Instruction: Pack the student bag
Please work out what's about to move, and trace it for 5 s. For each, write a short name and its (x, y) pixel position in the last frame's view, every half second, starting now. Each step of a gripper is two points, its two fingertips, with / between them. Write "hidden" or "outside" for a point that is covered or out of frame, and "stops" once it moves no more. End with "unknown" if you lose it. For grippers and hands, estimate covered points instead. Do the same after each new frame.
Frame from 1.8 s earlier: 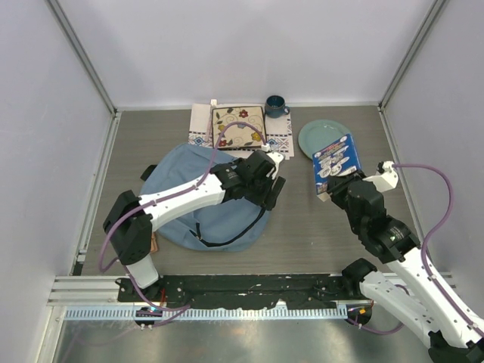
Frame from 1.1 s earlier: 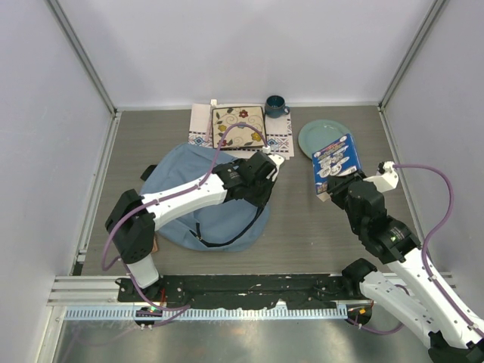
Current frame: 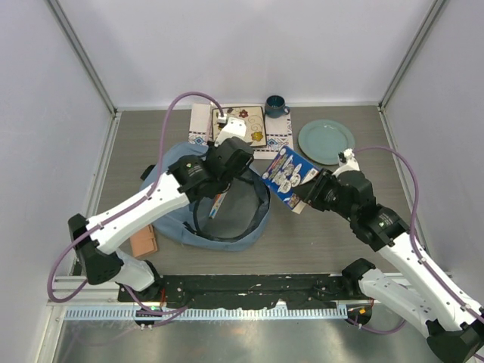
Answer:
blue illustrated book: (290, 178) (262, 181) (254, 188) (245, 192) (235, 197) (217, 197) (204, 196) (204, 197) hidden hidden hidden
robot's left gripper: (219, 160)/(219, 160) (221, 157)/(221, 157) (227, 158)/(227, 158) (233, 159)/(233, 159) (235, 159)/(235, 159) (237, 160)/(237, 160) (239, 160)/(239, 160) (239, 161)/(239, 161) (240, 162)/(240, 162) (239, 164)/(239, 164) (245, 168)/(245, 168)
robot's right gripper: (294, 189)/(300, 191) (271, 190)/(274, 192) (264, 200)/(268, 203) (257, 196)/(259, 199) (249, 199)/(251, 203) (224, 200)/(227, 203) (210, 201)/(221, 208) (226, 205)/(240, 210) (215, 204)/(218, 205) (228, 202)/(241, 207) (264, 193)/(282, 199)

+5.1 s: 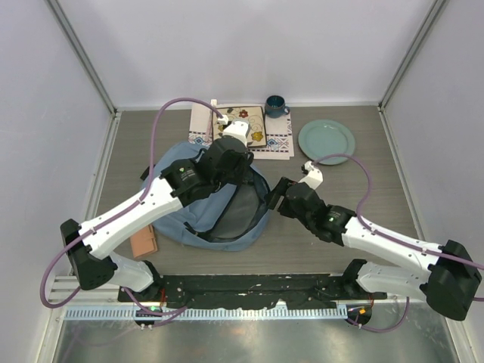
robot's left gripper: (245, 169)/(245, 169) (249, 172)/(249, 172) (254, 181)/(254, 181) (261, 194)/(261, 194) (262, 204)/(262, 204) (265, 196)/(265, 196) (258, 198)/(273, 202) (244, 197)/(265, 203) (218, 207)/(243, 212) (174, 231)/(201, 222) (167, 236)/(189, 222)
robot's right gripper: (266, 197)/(283, 203) (266, 201)/(273, 203) (271, 199)/(271, 199) (277, 196)/(277, 196) (277, 195)/(277, 195) (277, 194)/(277, 194) (277, 193)/(278, 194) (277, 191)/(279, 192) (275, 189)/(287, 194) (247, 210)/(260, 209) (234, 221)/(246, 218)

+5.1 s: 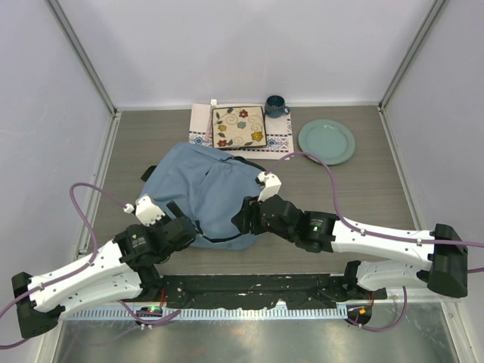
robot's left gripper: (167, 234)/(188, 219) (170, 231)/(184, 218) (181, 223)/(182, 222) (180, 223)/(181, 222) (180, 223)/(181, 222) (180, 223)/(181, 222) (182, 222)/(182, 222) (182, 222)/(183, 221) (180, 223)/(181, 222) (174, 224)/(195, 216) (206, 217)/(228, 225)
robot's right gripper: (232, 220)/(245, 216) (221, 218)/(233, 213) (211, 225)/(223, 220) (198, 230)/(209, 224) (190, 232)/(200, 228) (194, 230)/(194, 230) (206, 228)/(207, 228) (222, 222)/(222, 222) (233, 217)/(233, 217) (238, 215)/(238, 215) (239, 215)/(240, 215)

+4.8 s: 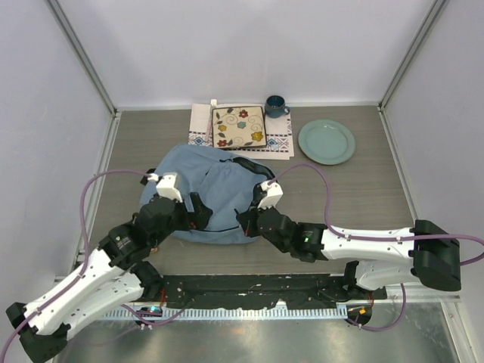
robot's left gripper: (189, 210)/(212, 211) (217, 228)/(238, 242) (223, 226)/(238, 237) (230, 233)/(230, 233) (232, 233)/(233, 233) (228, 222)/(245, 231) (250, 224)/(267, 235) (259, 224)/(259, 225) (241, 242)/(242, 243) (229, 215)/(256, 224) (252, 217)/(277, 228)
robot's right gripper: (238, 215)/(239, 215) (241, 214)/(242, 214) (242, 214)/(242, 214) (248, 210)/(248, 210) (268, 191)/(268, 191) (268, 202)/(268, 202) (273, 200)/(274, 200) (276, 190)/(276, 190) (278, 184)/(278, 184) stops

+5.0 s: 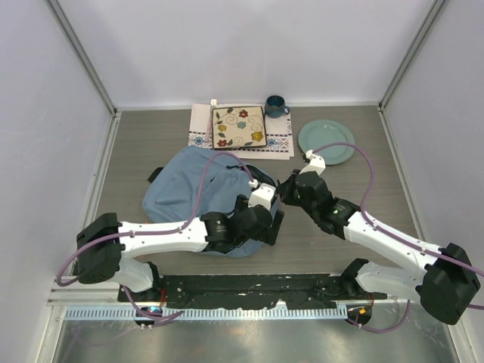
blue backpack: (211, 202) (211, 202) (211, 203) (207, 207) (206, 207) (205, 208) (204, 209) (203, 211) (203, 211) (203, 212) (202, 208)
robot's left gripper: (252, 217)/(277, 228) (264, 211)/(282, 218) (270, 221)/(270, 221) (254, 235)/(254, 235) (232, 235)/(252, 240) (250, 216)/(276, 225) (262, 223)/(262, 223) (242, 240)/(242, 240) (245, 245)/(245, 245) (246, 251)/(246, 251) (229, 241)/(255, 253)
robot's right gripper: (280, 187)/(280, 187) (279, 187)/(279, 187) (280, 191)/(280, 191) (275, 193)/(275, 193) (267, 192)/(268, 192) (270, 190)/(270, 190) (270, 190)/(270, 190) (255, 197)/(255, 197) (252, 199)/(252, 199) (249, 191)/(250, 191) (251, 182)/(251, 182)

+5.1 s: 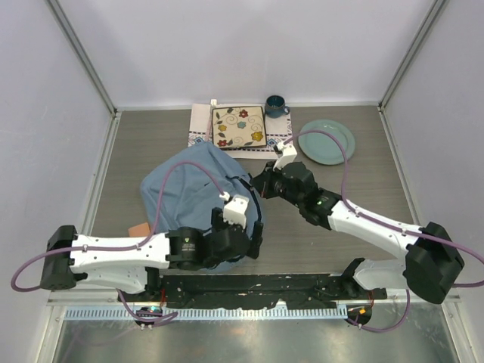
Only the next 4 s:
blue backpack: (202, 207) (206, 207) (205, 211) (200, 216) (201, 216) (201, 216) (219, 210) (239, 204) (240, 204)
robot's left gripper: (234, 227)/(261, 237) (248, 216)/(269, 222) (243, 232)/(243, 233) (232, 244)/(233, 244) (219, 248)/(239, 254) (203, 217)/(232, 219) (186, 206)/(214, 201) (186, 198)/(214, 193) (211, 173)/(239, 169)
robot's right gripper: (252, 180)/(253, 180) (256, 181)/(257, 181) (251, 188)/(251, 188) (238, 187)/(238, 187) (235, 180)/(244, 180) (240, 170)/(258, 173) (246, 185)/(246, 185) (281, 176)/(281, 176) (286, 182)/(287, 182)

